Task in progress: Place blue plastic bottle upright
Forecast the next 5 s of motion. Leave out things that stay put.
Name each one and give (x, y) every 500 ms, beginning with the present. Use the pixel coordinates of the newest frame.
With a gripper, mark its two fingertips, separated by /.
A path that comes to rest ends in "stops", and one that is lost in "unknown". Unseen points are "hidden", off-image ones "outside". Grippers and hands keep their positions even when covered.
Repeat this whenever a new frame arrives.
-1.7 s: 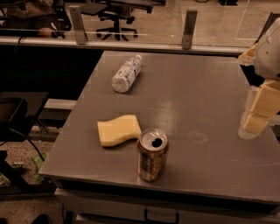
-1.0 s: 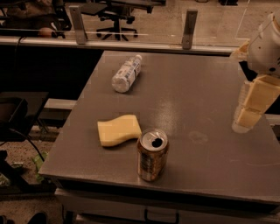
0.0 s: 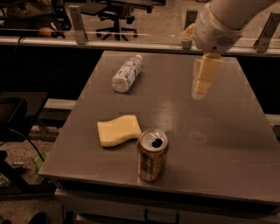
robot gripper: (197, 97)/(180, 35) (189, 87)/(161, 32) (177, 80)/(139, 35) (168, 79)/(127, 39) (162, 79)/(119, 44) (158, 79)/(112, 49) (154, 80)/(105, 54) (151, 78)/(103, 57) (151, 76)/(104, 60) (145, 77)/(112, 67) (140, 73)/(117, 65)

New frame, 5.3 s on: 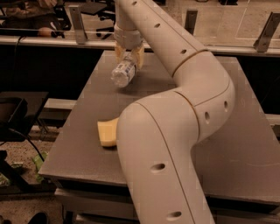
clear plastic bottle with blue label: (126, 69) (131, 62) (136, 56) (139, 52) (136, 54) (138, 52) (141, 47) (142, 43) (142, 41) (142, 38) (143, 37)
robot gripper: (138, 70)/(119, 63) (143, 64)/(123, 56) (148, 59)/(128, 50) (150, 57)/(131, 47) (147, 59)/(127, 49) (150, 56)/(129, 47) (152, 49)/(130, 42) (151, 42)/(130, 38) (149, 36)/(131, 36) (147, 32)/(131, 34) (147, 32)/(133, 34)

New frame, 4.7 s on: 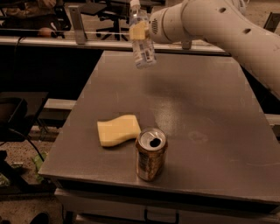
clear plastic bottle with blue label: (142, 38) (144, 37) (145, 38) (148, 40) (150, 41) (151, 42) (150, 46) (147, 51) (147, 54) (147, 56) (147, 57)
robot gripper: (146, 31)/(131, 33) (147, 32)/(134, 34) (149, 33)/(136, 36) (152, 35)/(138, 39) (156, 37)/(140, 41) (158, 39)/(141, 44) (157, 43)/(140, 48) (154, 48)/(138, 53) (154, 50)/(137, 56) (154, 51)/(137, 57) (154, 52)/(136, 58)

